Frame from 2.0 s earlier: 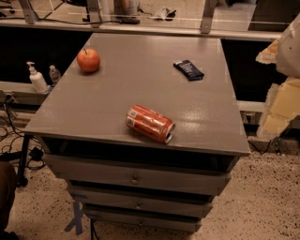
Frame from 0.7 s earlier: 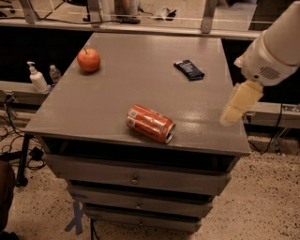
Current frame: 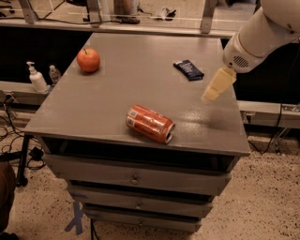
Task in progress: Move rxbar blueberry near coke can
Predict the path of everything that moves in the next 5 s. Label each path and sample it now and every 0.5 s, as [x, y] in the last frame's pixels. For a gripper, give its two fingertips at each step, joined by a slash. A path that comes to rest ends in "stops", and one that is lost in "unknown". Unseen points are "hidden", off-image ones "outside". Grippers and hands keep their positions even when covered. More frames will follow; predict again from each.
dark blue RXBAR snack bar: [189, 70] [189, 70] [189, 70] [189, 70] [189, 70] [189, 70] [189, 70] [188, 71] [185, 72] [183, 74] [182, 74]
robot gripper with yellow fingers: [204, 100]/[224, 54] [203, 99]/[224, 54] [194, 96]/[217, 54] [190, 86]/[216, 52] [185, 82]/[212, 53] [181, 81]/[207, 56] [176, 81]/[201, 60] [176, 80]/[198, 63] [176, 80]/[193, 66] [176, 79]/[191, 67] [177, 79]/[190, 67]

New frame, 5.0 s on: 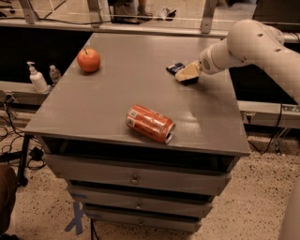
robot gripper with yellow fingers: [177, 79]/[190, 67] [177, 79]/[190, 67] [177, 78]/[190, 67] [177, 78]/[190, 67] [177, 78]/[190, 67] [177, 78]/[190, 67] [178, 78]/[190, 67] [177, 78]/[195, 63] [176, 78]/[200, 58] stops

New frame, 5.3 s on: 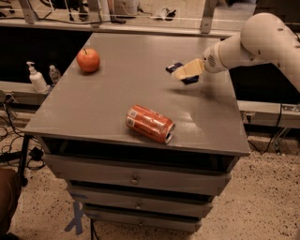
dark blue RXBAR snack bar: [182, 74] [182, 74] [183, 72] [184, 72] [187, 70] [193, 68] [202, 73] [207, 81] [205, 95] [203, 106] [202, 112]
robot gripper with yellow fingers: [173, 77]/[201, 56] [177, 79]/[195, 64] [184, 77]/[192, 68] [184, 77]/[192, 68] [188, 75]/[195, 67] [196, 73]/[202, 65] [207, 78]/[213, 68] [213, 87]/[219, 75] [213, 100]/[217, 87] [212, 111]/[215, 97] [211, 117]/[213, 103]

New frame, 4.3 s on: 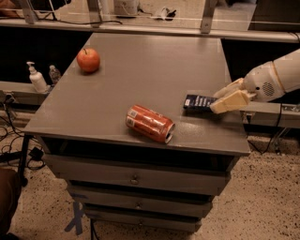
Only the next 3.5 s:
dark blue RXBAR snack bar: [204, 104] [203, 110] [201, 117] [201, 121] stops
robot gripper with yellow fingers: [212, 109]/[215, 96] [211, 115]/[214, 101] [210, 121]/[212, 107] [210, 125]/[213, 107] [214, 124]/[220, 98] [218, 124]/[226, 88] [221, 112]/[232, 76] [223, 100]/[237, 67]

